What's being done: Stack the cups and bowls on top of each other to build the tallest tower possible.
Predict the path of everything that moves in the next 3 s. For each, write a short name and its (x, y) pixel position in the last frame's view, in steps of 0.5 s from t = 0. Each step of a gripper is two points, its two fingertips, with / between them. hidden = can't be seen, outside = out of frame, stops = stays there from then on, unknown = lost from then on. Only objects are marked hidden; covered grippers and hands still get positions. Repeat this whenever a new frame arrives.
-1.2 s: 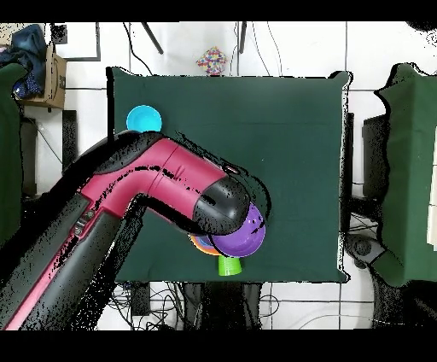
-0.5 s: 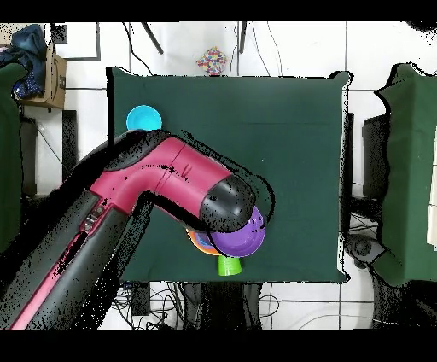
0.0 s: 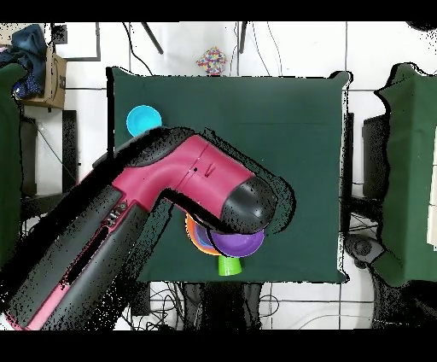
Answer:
gripper: (232, 183)/(232, 183) (235, 183)/(235, 183) (233, 179)/(233, 179) (236, 177)/(236, 177) (236, 176)/(236, 176) (237, 177)/(237, 177) (242, 185)/(242, 185)

